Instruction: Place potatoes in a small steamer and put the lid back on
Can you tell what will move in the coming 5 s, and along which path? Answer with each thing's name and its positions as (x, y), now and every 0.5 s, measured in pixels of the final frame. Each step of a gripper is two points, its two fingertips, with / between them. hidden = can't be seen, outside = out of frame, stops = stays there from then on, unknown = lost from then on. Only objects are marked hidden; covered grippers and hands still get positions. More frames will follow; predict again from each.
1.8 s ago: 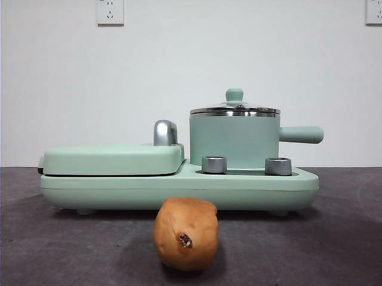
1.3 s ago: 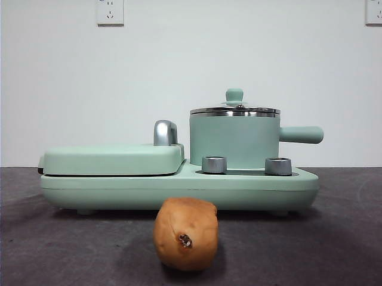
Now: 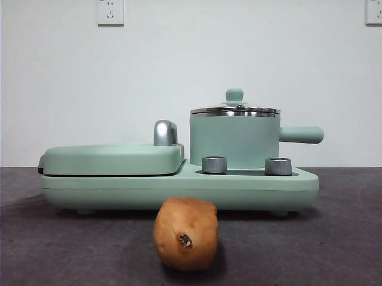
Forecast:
glass lid with green knob: (235, 105) (235, 105) (235, 105) (235, 105) (235, 105) (235, 105) (235, 105) (229, 84) (193, 30) hidden hidden
left gripper: outside (63, 21)/(88, 0) (123, 32)/(154, 0) (183, 47)/(221, 19) (216, 82)/(258, 68) (224, 99)/(258, 92) (226, 102)/(250, 99) (221, 77)/(240, 74) outside outside outside
right gripper: outside outside outside outside outside outside outside outside (304, 0)/(349, 6) (239, 37)/(303, 66) (165, 128)/(249, 158)

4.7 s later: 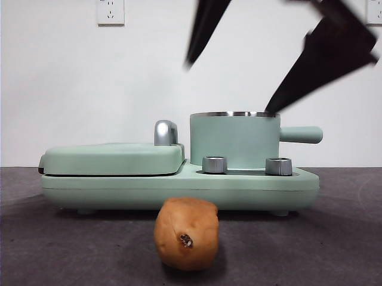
orange-brown potato: (186, 234) (186, 234) (195, 231) (207, 237) (218, 238) (206, 154) (224, 88) (236, 96) (234, 119) (235, 123) (239, 117)
right gripper: (187, 66)/(266, 114) (147, 182)/(235, 195) (136, 217)/(220, 220) (159, 240)/(239, 234) (182, 251)/(242, 236) (180, 165)/(225, 153) (205, 94)/(239, 89) (220, 101)/(248, 98) (221, 124)/(244, 122) (223, 127)/(246, 126) (222, 106)/(252, 109)

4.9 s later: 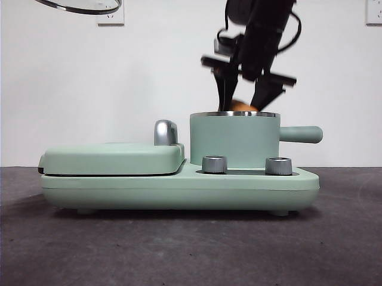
glass lid with green knob: (75, 0) (71, 6) (78, 5) (116, 0) (163, 23) (199, 59) (228, 92) (234, 102) (234, 105) stops
left gripper: outside outside outside outside (171, 17)/(192, 14) (193, 48)/(213, 46) (220, 83)/(239, 81) (227, 95)/(246, 93) (227, 99)/(246, 97) (227, 100)/(246, 99) (219, 100)/(245, 95)
right gripper: (223, 121)/(249, 122) (219, 67)/(260, 77) (235, 1)/(276, 12) outside outside outside outside outside outside outside outside

